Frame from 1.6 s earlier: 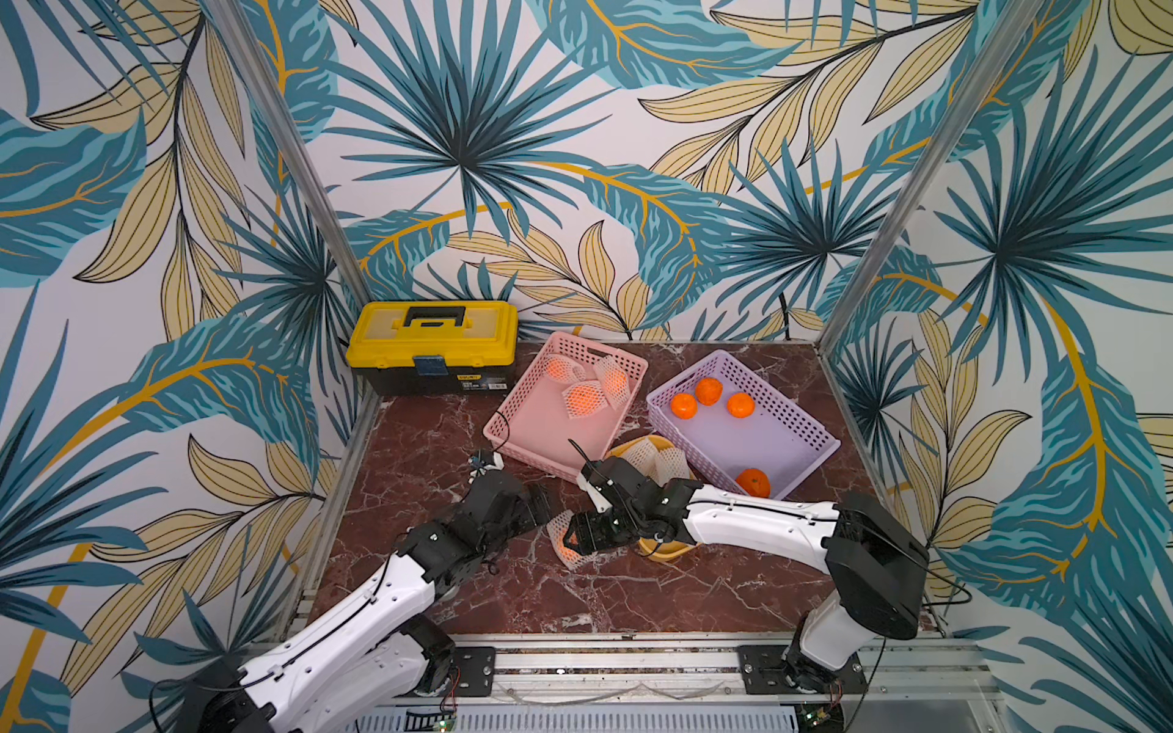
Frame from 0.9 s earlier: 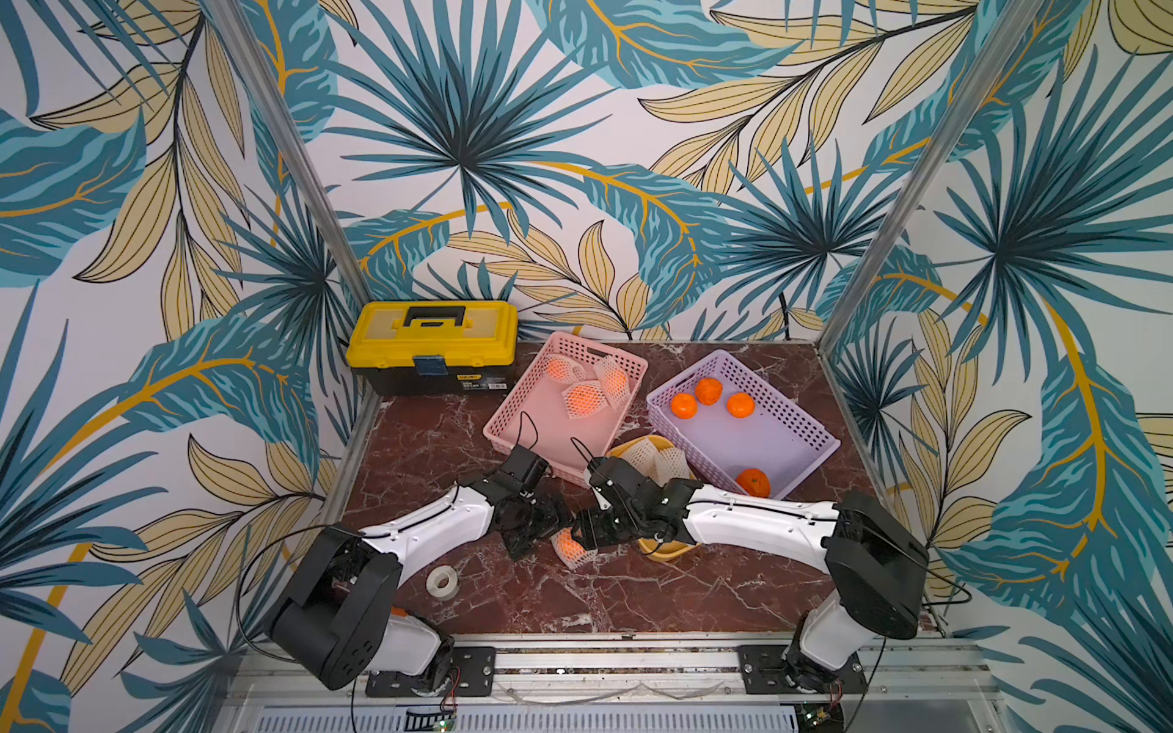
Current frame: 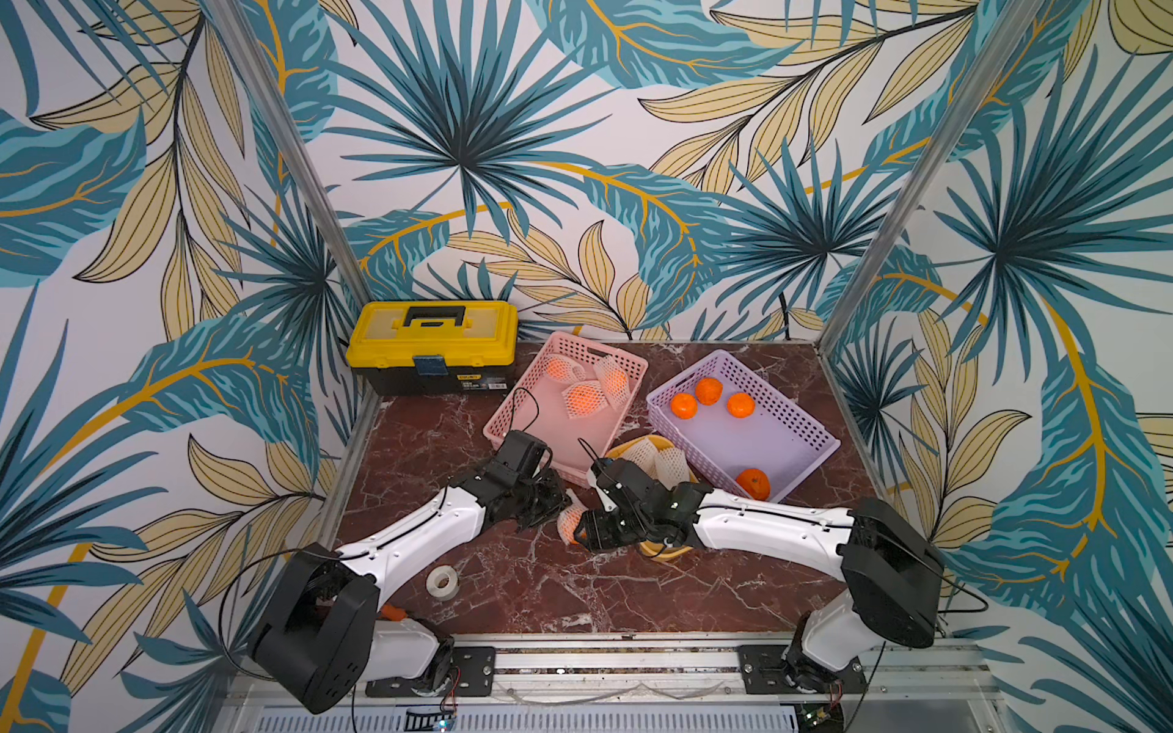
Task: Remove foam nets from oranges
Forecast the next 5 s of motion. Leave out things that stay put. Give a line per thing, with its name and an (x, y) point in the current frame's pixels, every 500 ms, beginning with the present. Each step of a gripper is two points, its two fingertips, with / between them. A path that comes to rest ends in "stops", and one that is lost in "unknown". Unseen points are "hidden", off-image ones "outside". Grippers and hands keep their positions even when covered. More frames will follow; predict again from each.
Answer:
orange: (572, 526) (572, 526) (571, 527) (569, 530) (565, 534) (560, 535) (555, 537) (554, 540) (558, 552) (585, 586) (605, 606)
white foam net: (572, 522) (572, 522) (571, 523) (569, 524) (566, 525) (561, 529) (556, 532) (557, 533) (561, 529) (568, 524) (598, 499)
left gripper: (570, 497)/(565, 509) (568, 501)/(564, 516) (566, 504)/(563, 521) (566, 506)/(562, 524) (563, 508)/(561, 526) (564, 511)/(562, 528) (566, 514)/(563, 529) (568, 512)/(564, 527) (571, 508)/(567, 522) (576, 497)/(574, 519) (593, 517)/(585, 544)
right gripper: (577, 524)/(581, 542) (572, 523)/(576, 541) (568, 522)/(572, 540) (569, 522)/(573, 537) (570, 519)/(577, 532) (568, 522)/(574, 535) (567, 525)/(571, 538) (566, 525)/(571, 536) (571, 519)/(575, 530) (576, 513)/(580, 524) (603, 490)/(608, 501)

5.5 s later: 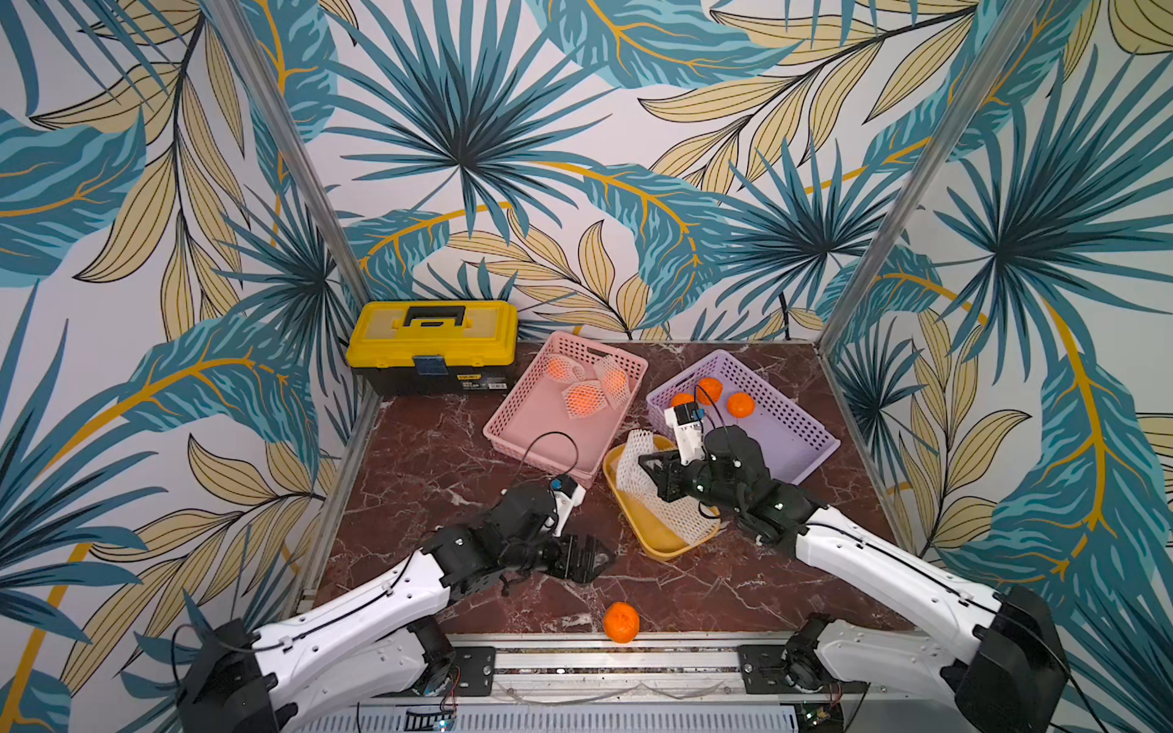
orange: (621, 621) (620, 624) (616, 623) (612, 617) (606, 587) (579, 533) (579, 515) (588, 513) (594, 506) (614, 481) (686, 434)
white foam net: (638, 465) (664, 494) stops
left gripper: (614, 552)/(599, 579) (638, 602)/(622, 632) (640, 611)/(623, 640) (635, 605)/(618, 634) (622, 576)/(607, 608) (592, 535)/(575, 570) (593, 514)/(575, 553) (601, 510)/(584, 549) (607, 501)/(590, 541) (627, 472)/(615, 504) (696, 420)/(687, 445)
right gripper: (640, 460)/(645, 471) (666, 487)/(671, 500) (664, 489)/(669, 502) (656, 486)/(661, 499) (653, 489)/(658, 503) (655, 484)/(659, 508) (650, 474)/(654, 502) (655, 471)/(660, 499) (646, 477)/(665, 505) (636, 483)/(664, 515) (696, 469)/(706, 500)

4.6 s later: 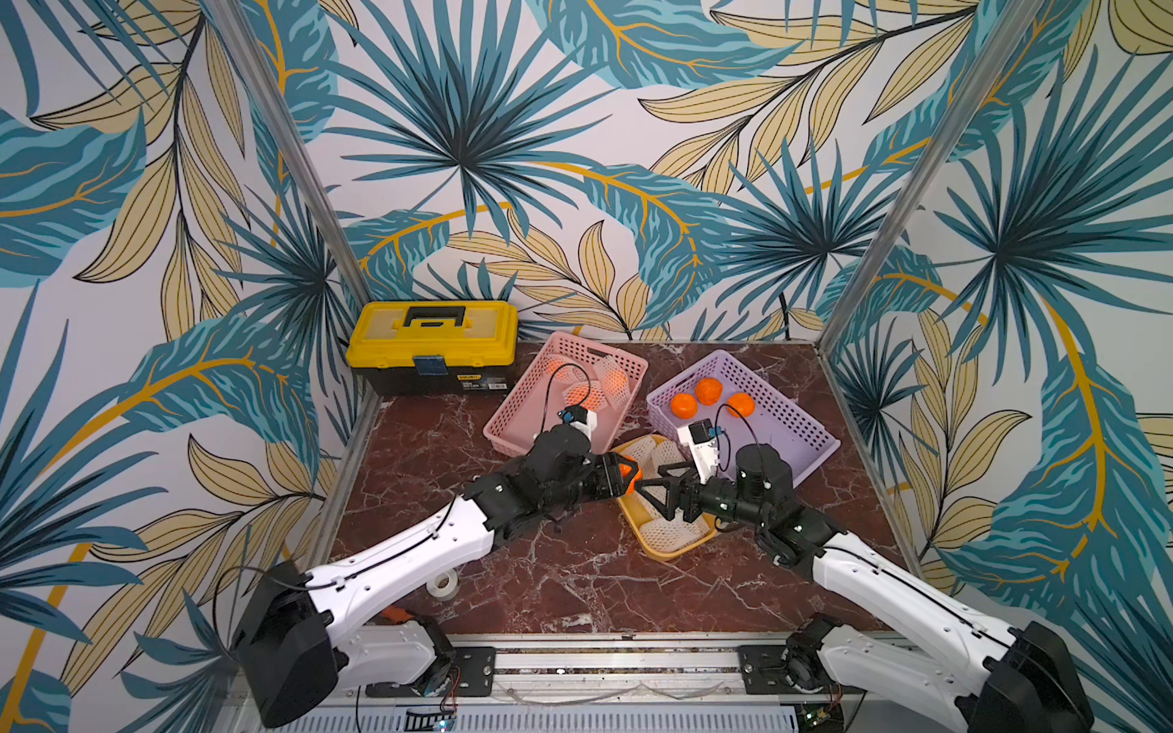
orange: (621, 475) (707, 420) (711, 436) (713, 443) (713, 443) hidden hidden hidden hidden hidden hidden
left gripper: (634, 464)/(623, 493) (716, 405)/(709, 429) (735, 400)/(731, 425) (729, 373)/(726, 403) (662, 361)/(659, 394) (613, 366)/(611, 395) (615, 376)/(610, 402) (612, 386)/(606, 411) (604, 388)/(601, 414) (596, 388)/(597, 417) (585, 447)/(585, 475)
right gripper: (636, 484)/(663, 517) (716, 464)/(720, 495) (726, 475)/(728, 505) (718, 470)/(719, 500) (676, 427)/(682, 456) (645, 401)/(655, 430) (637, 396)/(648, 429) stops

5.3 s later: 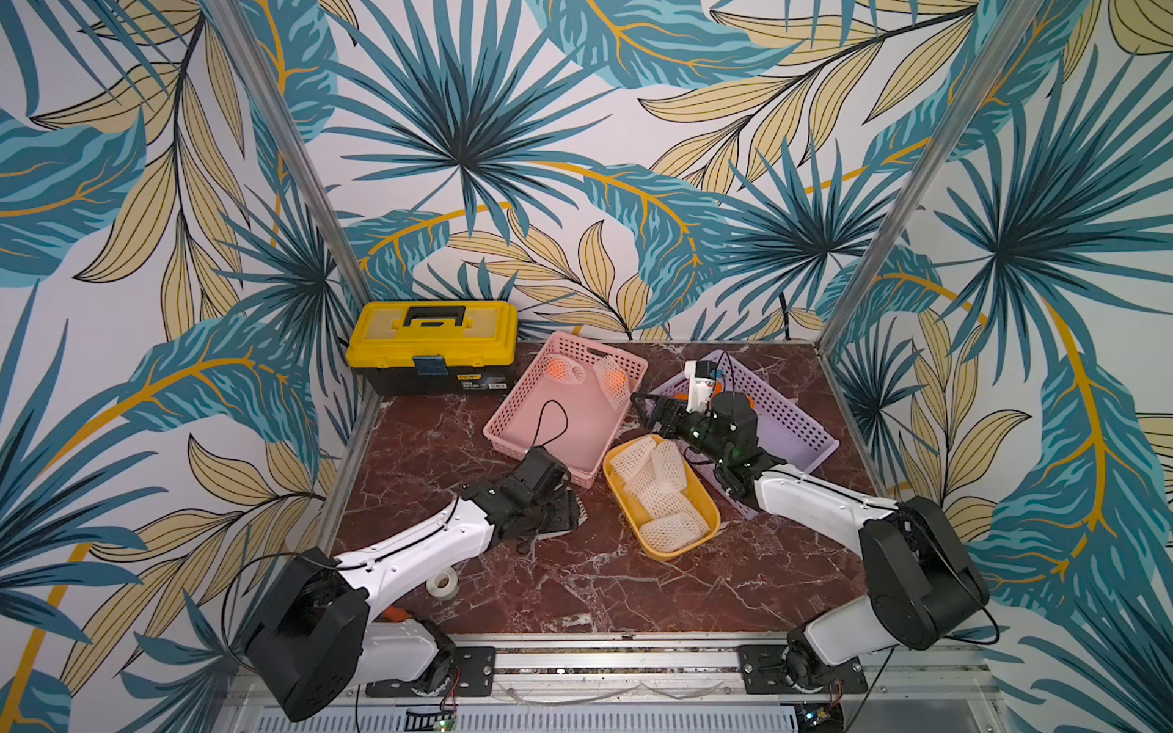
left gripper: (577, 498)/(575, 526) (585, 508)/(583, 535) (581, 485)/(582, 515) (555, 490)/(563, 516) (542, 502)/(551, 523) (545, 506)/(549, 524) (548, 507)/(550, 523) (554, 506)/(554, 520) (559, 504)/(558, 517) (545, 500)/(549, 520) (528, 492)/(540, 519)
right gripper: (632, 396)/(645, 429) (630, 401)/(643, 432) (630, 430)/(646, 461) (615, 466)/(633, 495) (601, 486)/(618, 512) (591, 497)/(607, 521) (583, 504)/(597, 526) (579, 505)/(591, 528) (575, 506)/(584, 529) (568, 501)/(576, 522) (566, 495)/(573, 514)

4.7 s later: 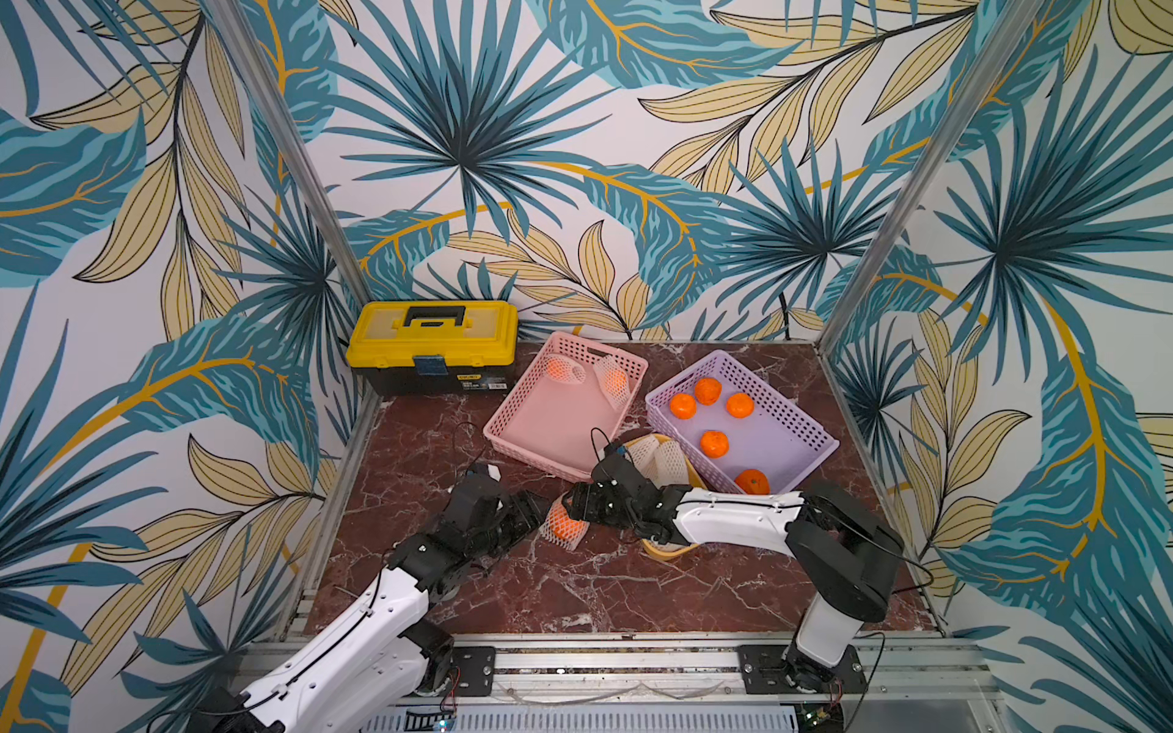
orange: (565, 522) (560, 521) (554, 514) (549, 518) (553, 542) (555, 539) (555, 535) (555, 532) (555, 533) (574, 530) (602, 538)
white foam net: (565, 522) (562, 519) (554, 510) (549, 504) (550, 505) (569, 501) (609, 492) (649, 484) stops
left gripper: (531, 495)/(543, 520) (527, 493)/(539, 519) (535, 507)/(542, 526) (533, 524)/(537, 542) (539, 527)/(540, 545) (544, 525)/(541, 544) (549, 522)/(541, 543) (553, 519)/(541, 542) (559, 510)/(544, 532) (592, 461)/(588, 481) (642, 462)/(637, 478)
right gripper: (565, 497)/(572, 517) (565, 494)/(573, 512) (556, 490)/(563, 506) (547, 490)/(554, 502) (545, 497)/(552, 508) (563, 489)/(570, 501) (602, 472)/(610, 487) (642, 455)/(649, 473) (638, 447)/(647, 469) (645, 438)/(654, 462) (649, 441)/(661, 464)

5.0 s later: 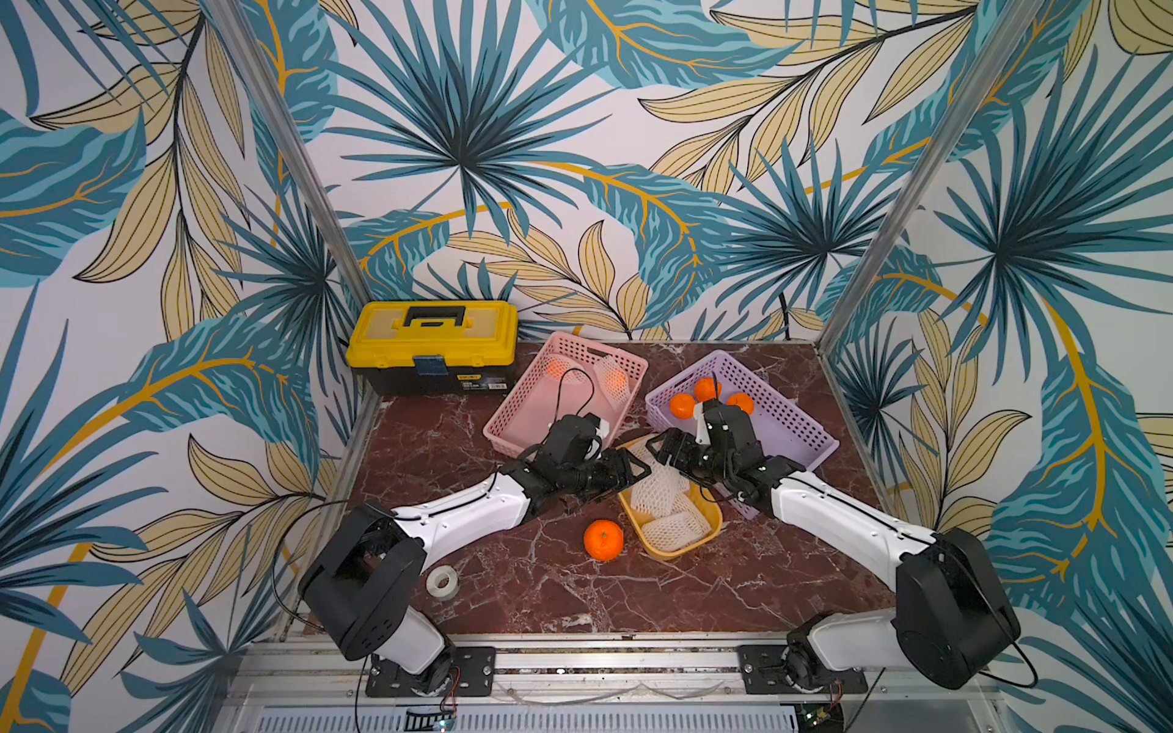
orange: (603, 539) (603, 539) (603, 539) (603, 539) (603, 539) hidden (629, 462) (723, 398) (717, 398) (710, 412) (711, 412)
left gripper: (645, 462)/(640, 478) (647, 469)/(644, 486) (654, 461)/(654, 482) (645, 451)/(645, 479) (580, 414)/(583, 445) (511, 416)/(517, 447) (490, 432)/(492, 461) (499, 430)/(498, 459) (510, 427)/(508, 457) (517, 427)/(511, 456) (538, 415)/(534, 442)
right gripper: (649, 442)/(662, 464) (659, 442)/(674, 465) (679, 442)/(694, 471) (664, 466)/(685, 497) (608, 514)/(625, 543) (578, 529)/(595, 560) (613, 455)/(617, 490) (720, 382)/(715, 403) (717, 376)/(716, 403) (706, 383)/(720, 410) (695, 369)/(712, 393)

